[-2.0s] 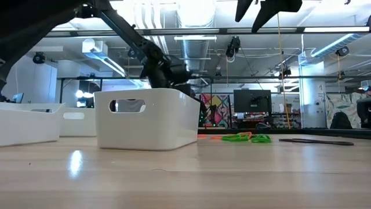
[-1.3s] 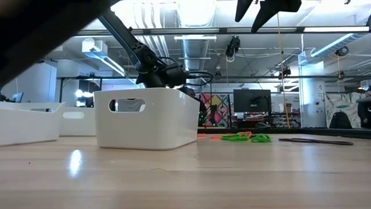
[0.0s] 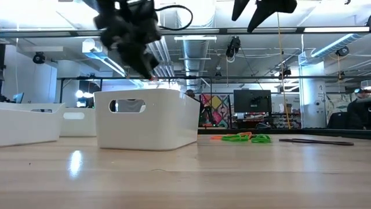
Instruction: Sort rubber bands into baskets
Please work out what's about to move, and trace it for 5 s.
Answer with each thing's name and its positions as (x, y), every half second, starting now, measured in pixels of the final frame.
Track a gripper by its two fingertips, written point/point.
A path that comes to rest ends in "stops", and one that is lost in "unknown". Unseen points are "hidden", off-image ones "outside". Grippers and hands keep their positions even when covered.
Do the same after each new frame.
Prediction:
robot's left gripper: (149, 80)/(149, 80) (148, 90)/(148, 90) (143, 117)/(142, 116) (168, 71)/(165, 62) (200, 66)/(201, 60) (221, 105)/(220, 102) (219, 124)/(220, 124) (221, 123)/(223, 122) (223, 130)/(225, 129) (216, 136)/(218, 136) (212, 130)/(212, 130)
robot's right gripper: (233, 23)/(247, 31) (232, 23)/(246, 32) (231, 22)/(244, 31) (230, 22)/(244, 31) (230, 22)/(244, 31) (230, 22)/(244, 31) (230, 22)/(244, 31) (229, 21)/(243, 31) (226, 19)/(240, 29) stops

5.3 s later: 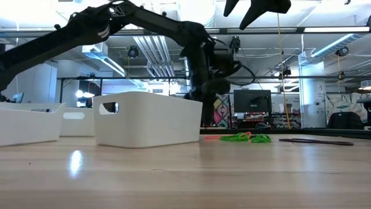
robot's left gripper: (208, 124)/(208, 124) (207, 133)/(212, 133) (206, 134)/(209, 134) (208, 143)/(210, 143) (210, 135)/(210, 135) (207, 132)/(207, 132) (210, 139)/(213, 139) (209, 137)/(209, 137) (204, 113)/(204, 113) (209, 124)/(212, 124) (206, 137)/(210, 137)

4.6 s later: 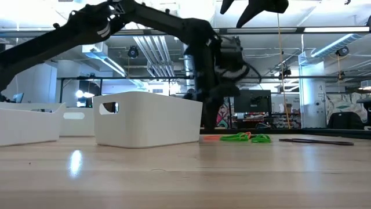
orange rubber band: (216, 138) (216, 138) (212, 135) (210, 133) hidden hidden hidden (143, 71) hidden hidden hidden
robot's left gripper: (208, 128)/(211, 128) (208, 138)/(211, 138) (209, 139)/(209, 139) (195, 124)/(195, 124) (183, 104)/(183, 104) (179, 80)/(179, 80) (151, 58)/(151, 58) (141, 66)/(141, 66) (139, 97)/(139, 97) (131, 98)/(130, 91) (165, 45)/(165, 28)

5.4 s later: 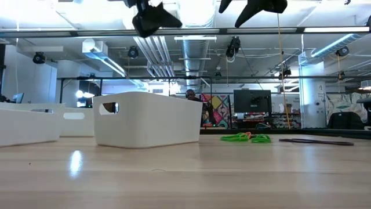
green rubber band: (234, 138) (234, 138) (234, 138) (234, 138) (234, 138) (234, 138) (234, 138) (234, 138) (232, 137) (232, 106) hidden
robot's left gripper: (181, 24)/outside (198, 32)/(200, 6) (205, 24)/outside (175, 9)/outside (131, 24)/(120, 3) (136, 49)/(132, 36) (119, 95)/(117, 91) (110, 115)/(104, 107) (105, 108)/(97, 98) (111, 95)/(105, 87) (141, 98)/(138, 89)
robot's right gripper: (220, 15)/(234, 27) (220, 15)/(234, 27) (220, 15)/(234, 27) (220, 15)/(234, 26) (207, 9)/(221, 19) (220, 86)/(236, 86) (237, 118)/(249, 117) (234, 137)/(241, 137) (241, 139)/(241, 139) (229, 101)/(229, 101) (183, 121)/(183, 121)

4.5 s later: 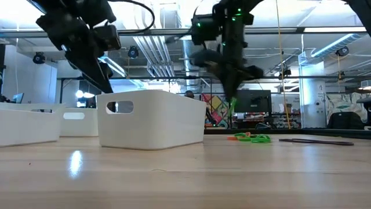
robot's left gripper: (111, 95)/(105, 87) (141, 98)/(138, 89) (153, 88)/(155, 81) (169, 112)/(166, 112) (175, 128)/(171, 129) (174, 136)/(169, 138) (176, 137)/(176, 137) (158, 101)/(158, 101) (99, 96)/(99, 96) (82, 122)/(82, 122) (80, 121)/(83, 123)
robot's right gripper: (229, 101)/(229, 101) (183, 121)/(183, 121) (180, 116)/(188, 120) (188, 54)/(198, 64) (189, 30)/(201, 41) (189, 30)/(201, 41) (189, 30)/(201, 41) (199, 38)/(211, 47) (203, 45)/(215, 53) (205, 46)/(216, 54) (249, 87)/(266, 91)

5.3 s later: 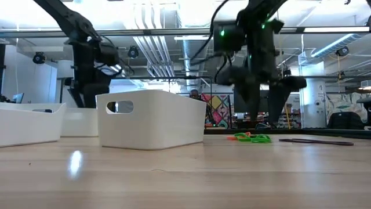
green rubber band: (261, 139) (261, 139) (248, 114) hidden hidden hidden hidden hidden hidden hidden (90, 102)
robot's left gripper: (82, 110)/(89, 113) (87, 100)/(95, 103) (98, 100)/(104, 98) (137, 85)/(136, 81) (142, 104)/(141, 101) (155, 114)/(154, 112) (166, 126)/(167, 123) (172, 131)/(176, 132) (175, 136)/(176, 136) (157, 114)/(157, 114) (94, 92)/(94, 92)
robot's right gripper: (255, 119)/(273, 120) (262, 144)/(271, 143) (262, 129)/(262, 128) (201, 118)/(201, 118) (167, 125)/(169, 126) (167, 108)/(178, 113) (172, 70)/(184, 78) (178, 45)/(192, 52) (178, 39)/(192, 47) (188, 34)/(200, 42) (188, 41)/(198, 46)

